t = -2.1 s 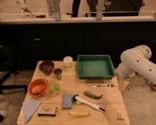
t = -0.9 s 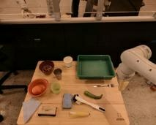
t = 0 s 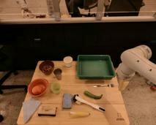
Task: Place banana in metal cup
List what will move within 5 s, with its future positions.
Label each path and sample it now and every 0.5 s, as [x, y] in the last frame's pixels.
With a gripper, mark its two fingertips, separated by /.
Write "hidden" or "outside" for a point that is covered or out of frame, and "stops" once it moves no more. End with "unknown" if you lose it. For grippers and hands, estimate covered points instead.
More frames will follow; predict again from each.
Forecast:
robot's right gripper: [120, 90]/[116, 72] [119, 95]/[115, 76] [118, 100]/[113, 81] [113, 105]/[107, 85] [109, 111]/[106, 92] [108, 112]/[106, 92] [106, 116]/[103, 96] [101, 123]/[98, 101] outside/[89, 105] outside/[83, 106] outside/[83, 106]

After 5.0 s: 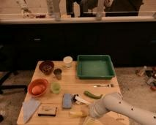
yellow banana: [79, 114] [79, 114] [79, 115] [79, 115] [82, 112] [79, 108] [75, 107] [74, 106] [70, 102] [64, 98] [60, 93]
robot's right gripper: outside/[83, 106] outside/[80, 108] [78, 119]/[77, 113] [80, 115]/[80, 113] [85, 112]/[85, 111] [81, 108]/[81, 107] [78, 107]/[78, 106] [78, 107]/[78, 106] [73, 103]/[73, 101] [67, 98]/[67, 96] [62, 93]/[62, 91]

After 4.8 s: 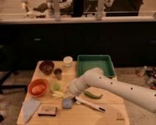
yellow banana: [61, 95] [58, 91] [55, 86] [52, 82] [50, 77] [51, 73] [54, 71] [56, 70] stops
robot's right gripper: [64, 94]/[64, 93] [61, 90]/[61, 89] [58, 86]/[58, 85] [53, 82]/[53, 81] [52, 77]/[52, 76] [52, 72]/[52, 72] [57, 70]/[57, 69] [58, 69]/[58, 68] stops

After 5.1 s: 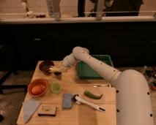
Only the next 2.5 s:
robot's right gripper: [58, 69]/[58, 68] [57, 73]/[58, 65] [58, 75]/[59, 62] stops

